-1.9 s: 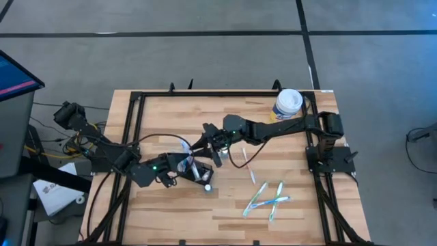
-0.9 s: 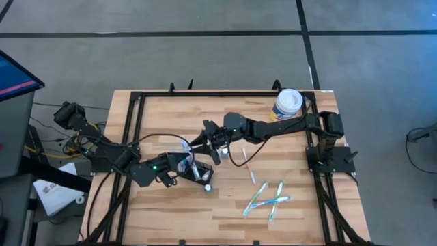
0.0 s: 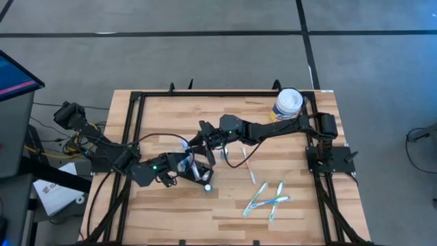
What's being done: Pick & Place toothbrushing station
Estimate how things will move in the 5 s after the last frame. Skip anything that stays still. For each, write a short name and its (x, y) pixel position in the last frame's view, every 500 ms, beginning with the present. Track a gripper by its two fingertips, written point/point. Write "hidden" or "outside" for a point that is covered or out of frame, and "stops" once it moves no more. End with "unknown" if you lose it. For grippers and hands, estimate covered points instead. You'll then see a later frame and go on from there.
pink wrapped toothbrush: (190, 161) (190, 157) (191, 157) (192, 159) (195, 158) (201, 156) (203, 161) (201, 165) stops
robot's left gripper: (189, 154)/(189, 154) (188, 153)/(188, 153) (183, 147)/(183, 147) (176, 140)/(177, 140) (173, 135)/(173, 136) (174, 127)/(174, 128) (183, 124)/(183, 125) (189, 125)/(189, 126) stops
robot's right gripper: (185, 151)/(185, 146) (185, 150)/(185, 149) (186, 149)/(186, 149) (187, 153)/(187, 153) (190, 155)/(190, 155) (198, 151)/(198, 151) (199, 156)/(199, 156) (199, 163)/(199, 163) stops

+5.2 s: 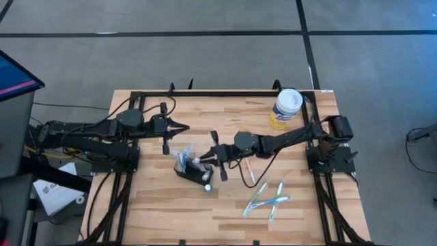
robot's right gripper: (196, 162)/(196, 162) (197, 165)/(197, 165) (197, 164)/(197, 164) (204, 160)/(204, 160) (206, 162)/(205, 160) (208, 161)/(208, 159) (209, 164)/(208, 157) (215, 158)/(214, 149) (228, 157)/(229, 152) (239, 160)/(241, 157) (244, 158)/(247, 155)

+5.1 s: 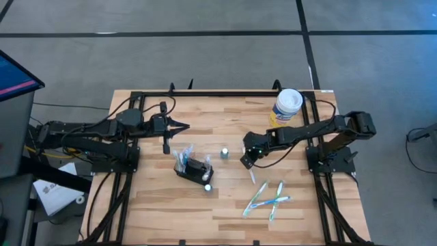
orange wrapped toothbrush: (249, 166) (249, 166) (250, 165) (251, 158) (240, 151) (225, 149) (216, 151) (210, 155) (207, 160) (206, 162) (206, 164)
robot's right gripper: (245, 158)/(248, 155) (246, 158)/(249, 155) (244, 158)/(247, 155) (244, 154)/(244, 154) (233, 146)/(233, 146) (218, 146)/(218, 146) (213, 151)/(213, 151) (209, 155)/(209, 155) (206, 159)/(206, 159) (206, 160)/(206, 160) (206, 163)/(206, 163)

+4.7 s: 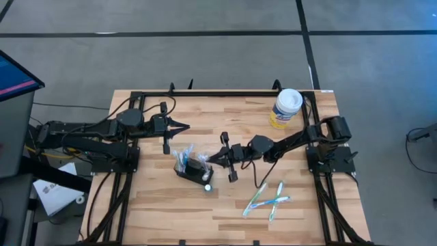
robot's right gripper: (206, 161)/(206, 161) (205, 164)/(205, 164) (204, 163)/(204, 163) (208, 165)/(208, 165) (208, 164)/(208, 164) (207, 163)/(207, 163) (208, 166)/(207, 161) (214, 163)/(213, 157) (218, 163)/(217, 157) (226, 162)/(225, 156) (232, 171)/(231, 167)

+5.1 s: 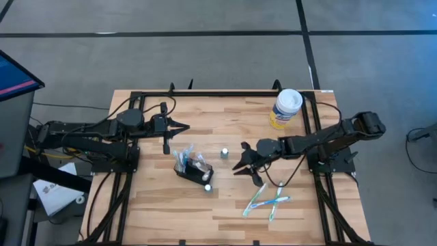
robot's right gripper: (234, 174)/(233, 170) (242, 183)/(241, 181) (251, 193)/(251, 193) (255, 199)/(255, 199) (257, 205)/(257, 205) (257, 207)/(258, 205) (259, 206)/(260, 202) (259, 208)/(260, 201) (260, 208)/(261, 201) (260, 204)/(260, 204) (258, 204)/(258, 204)

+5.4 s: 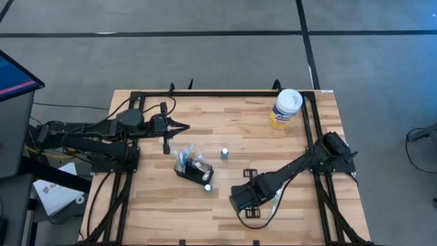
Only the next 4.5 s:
blue wrapped toothbrush: (262, 194) hidden (219, 189) (209, 193) (199, 195) (196, 191) (203, 181) (209, 171) (214, 167) (218, 165)
robot's right gripper: (246, 194)/(246, 194) (227, 187)/(227, 187) (211, 191)/(211, 191) (199, 201)/(199, 201) (190, 204)/(190, 204) (188, 198)/(188, 198) (193, 189)/(193, 189) (209, 169)/(209, 169) (213, 168)/(213, 168) (214, 165)/(214, 164)

